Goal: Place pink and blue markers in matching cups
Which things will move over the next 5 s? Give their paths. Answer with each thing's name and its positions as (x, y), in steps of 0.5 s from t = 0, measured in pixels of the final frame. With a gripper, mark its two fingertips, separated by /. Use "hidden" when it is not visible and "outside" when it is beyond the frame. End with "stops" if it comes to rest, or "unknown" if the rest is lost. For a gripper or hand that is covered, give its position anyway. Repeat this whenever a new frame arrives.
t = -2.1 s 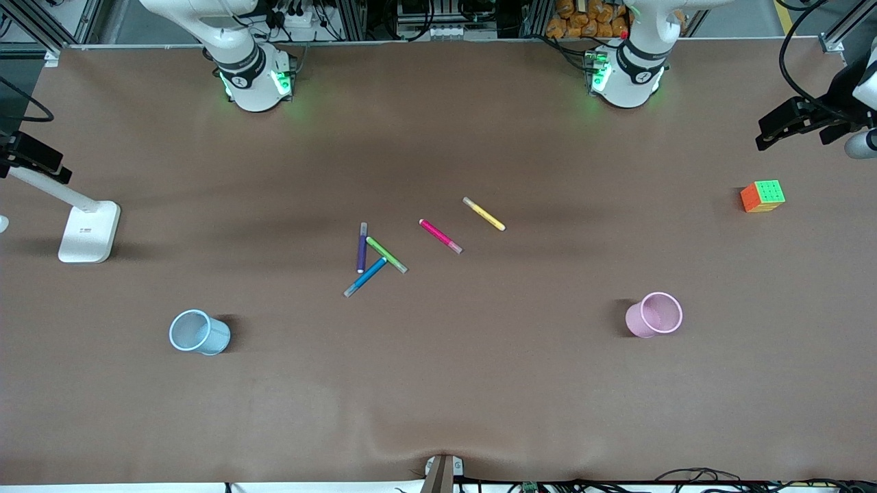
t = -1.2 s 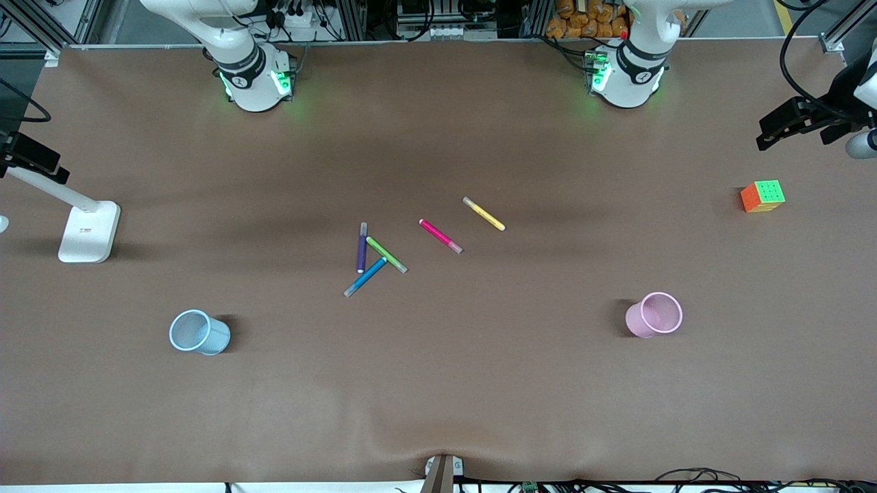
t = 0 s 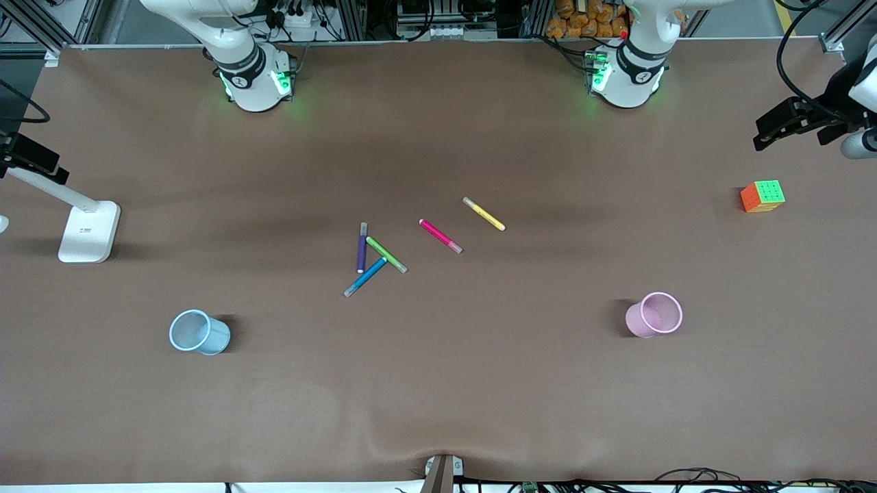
robot's left gripper: (759, 148)/(818, 142) (750, 147)/(807, 142) (708, 157)/(762, 153) (588, 203)/(634, 192) (482, 225)/(521, 210) (443, 237)/(476, 219) (435, 247)/(462, 227) (446, 253)/(467, 236) (449, 254)/(468, 238) (452, 251)/(465, 240) (455, 248)/(461, 244)
robot's right gripper: (8, 174)/(65, 179) (9, 174)/(66, 179) (9, 174)/(65, 179) (9, 174)/(66, 180) (9, 174)/(66, 180) (9, 175)/(65, 180) (26, 189)/(80, 195) (48, 202)/(99, 207) (77, 226)/(125, 228) (91, 231)/(139, 236) (145, 242)/(185, 256)

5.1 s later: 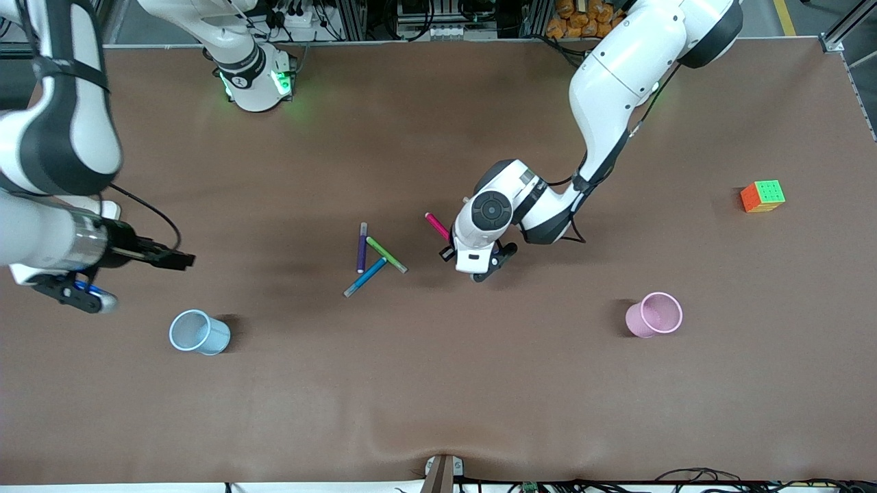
pink marker: (443, 231) (454, 238) (495, 251) (567, 267) (624, 286) (681, 305) hidden hidden hidden (652, 319) (652, 319)
blue marker: (366, 277) (366, 277) (366, 277) (366, 277) (366, 277) (366, 277) (365, 278) (355, 286) (306, 297) (243, 301) (194, 296)
robot's left gripper: (456, 248)/(460, 244) (466, 255)/(470, 251) (516, 271)/(521, 266) (594, 292)/(599, 287) (669, 311)/(676, 307) (710, 328)/(716, 323) (714, 339)/(719, 333) (691, 338)/(696, 332) (688, 341)/(696, 330) (673, 347)/(699, 312) (692, 328)/(725, 295)
robot's right gripper: (151, 244)/(191, 259) (204, 260)/(237, 278) (260, 276)/(287, 298) (314, 289)/(329, 303) (324, 292)/(336, 305) (342, 288)/(353, 298) (346, 287)/(352, 293) (339, 303)/(343, 307) (282, 316)/(287, 320) (220, 323)/(226, 327) (167, 323)/(175, 326)

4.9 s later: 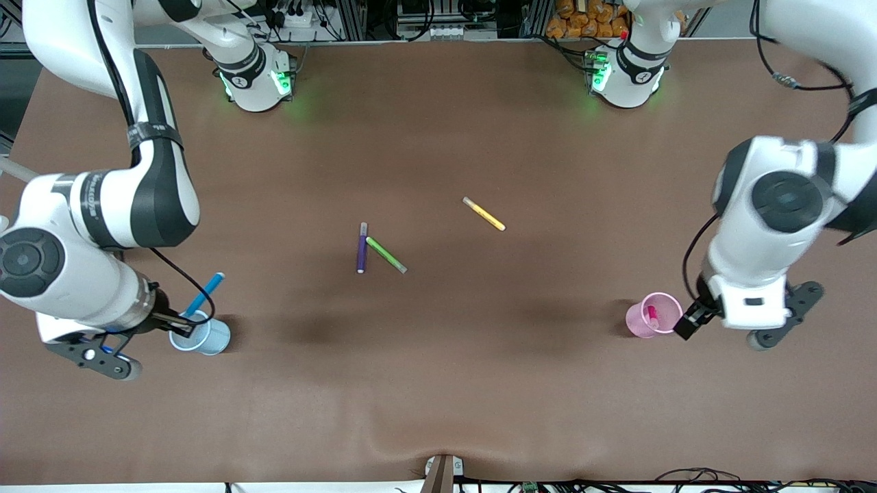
blue marker: (201, 297) (161, 292) (164, 315) (172, 334) (181, 339) (192, 337) stops
robot's left gripper: (688, 332)/(720, 299) (699, 295)/(740, 269) (735, 240)/(784, 219) (752, 180)/(811, 167) (757, 142)/(813, 132) (750, 138)/(806, 129) (746, 140)/(802, 131) (745, 141)/(801, 132) (740, 143)/(795, 133) (731, 147)/(787, 138) (731, 148)/(787, 139)
robot's right gripper: (177, 323)/(185, 326) (133, 319)/(142, 322) (141, 348)/(150, 350) (148, 366)/(157, 368) (155, 367)/(163, 369) (144, 359)/(183, 369) (136, 351)/(181, 365) (119, 341)/(164, 357) (129, 317)/(173, 332) (109, 274)/(155, 286) (57, 205)/(110, 213)

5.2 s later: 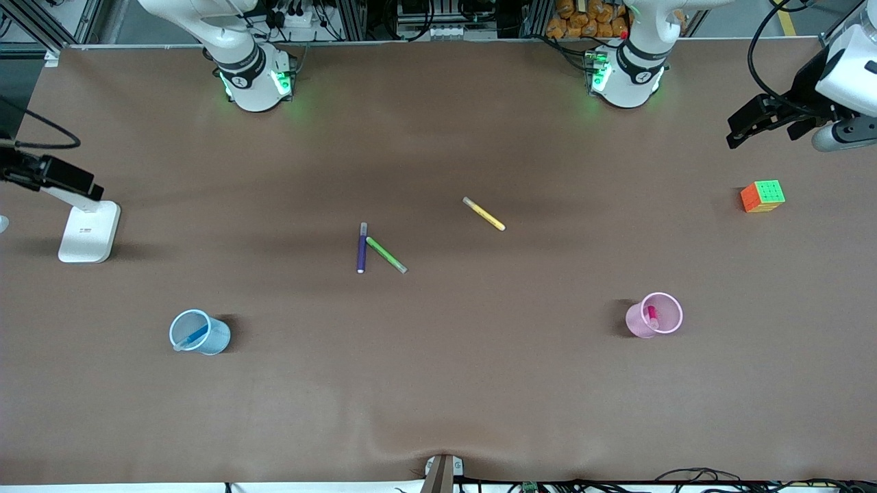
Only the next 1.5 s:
robot's right gripper: (45, 186)/(101, 194) (48, 163)/(103, 168) (56, 171)/(112, 172) (39, 176)/(97, 172)

